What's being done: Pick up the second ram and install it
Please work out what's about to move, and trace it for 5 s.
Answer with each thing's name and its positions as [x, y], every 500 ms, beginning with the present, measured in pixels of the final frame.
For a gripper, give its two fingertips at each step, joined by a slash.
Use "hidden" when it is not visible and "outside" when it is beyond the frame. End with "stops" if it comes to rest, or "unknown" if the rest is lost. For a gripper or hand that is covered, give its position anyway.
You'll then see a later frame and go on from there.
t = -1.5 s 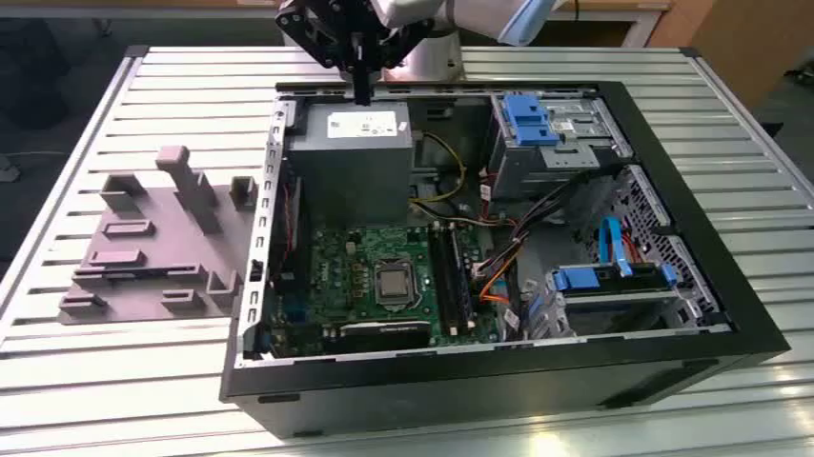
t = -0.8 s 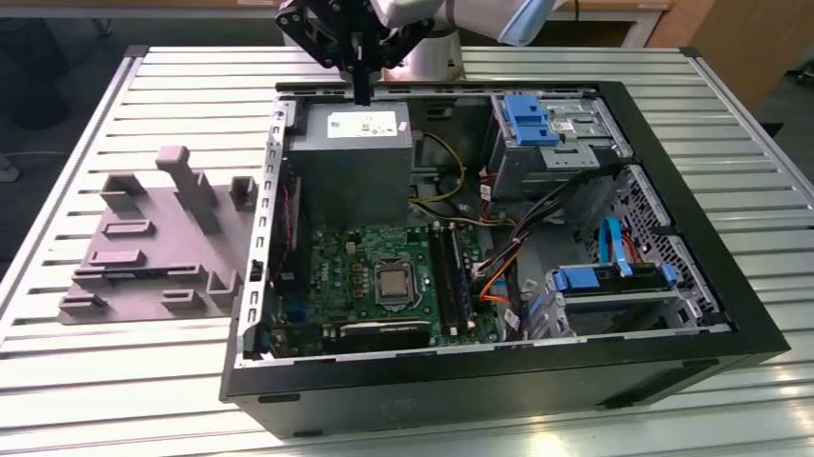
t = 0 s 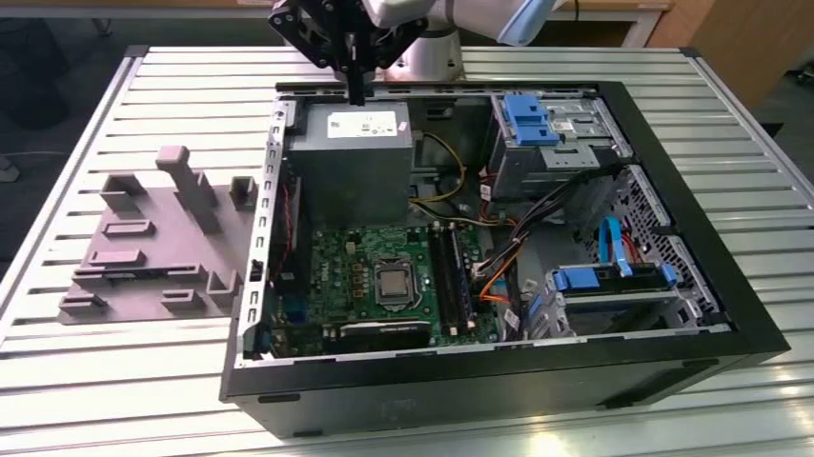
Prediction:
gripper: [361, 110]/[360, 110] [355, 110]/[354, 110] [348, 111]/[347, 111] [342, 111]/[341, 111] [336, 111]/[335, 111] [328, 111]/[327, 111] [322, 111]/[321, 111] [313, 112]/[312, 112] [300, 112]/[299, 112] [289, 113]/[288, 113] [280, 118]/[279, 118]

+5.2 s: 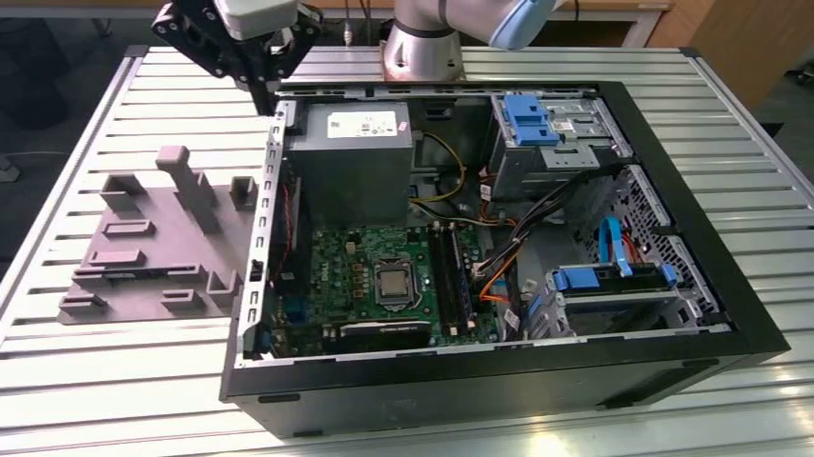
gripper: [276, 120]/[275, 120] [261, 121]/[260, 121] [251, 122]/[251, 122] [251, 122]/[250, 122] [237, 122]/[236, 122] [221, 125]/[221, 125] [211, 129]/[210, 129] [210, 129]/[210, 129] [209, 129]/[208, 129] [204, 129]/[203, 129] [195, 129]/[194, 129]

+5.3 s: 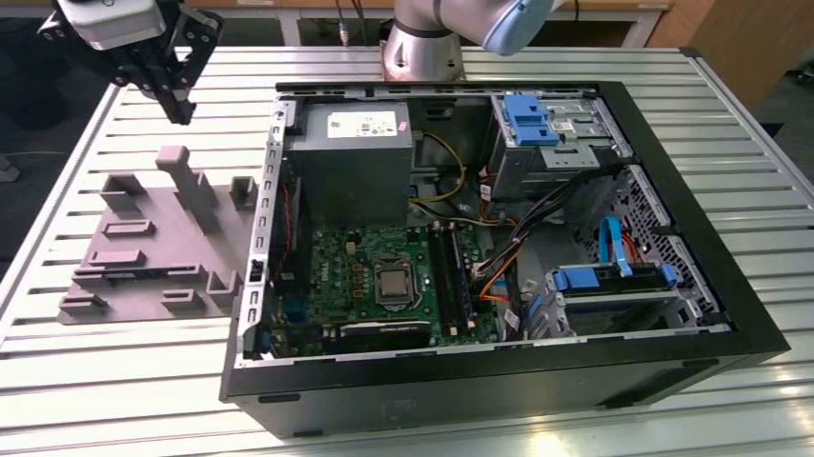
gripper: [190, 129]/[189, 129] [181, 130]/[180, 130] [172, 130]/[171, 130] [164, 130]/[163, 130] [156, 130]/[155, 130] [144, 131]/[143, 131] [131, 131]/[130, 131] [117, 132]/[116, 132] [115, 132]/[114, 132] [114, 132]/[114, 132] [106, 137]/[105, 137]

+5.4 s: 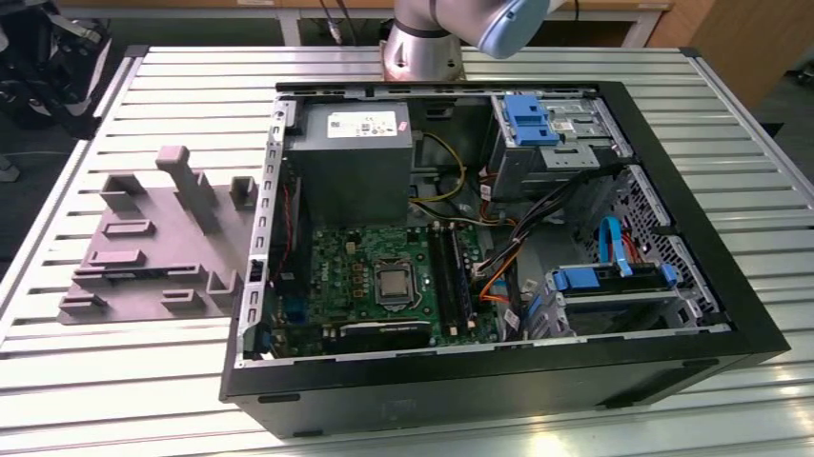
gripper: [95, 145]/[94, 145] [80, 153]/[79, 153] [69, 155]/[68, 155] stops

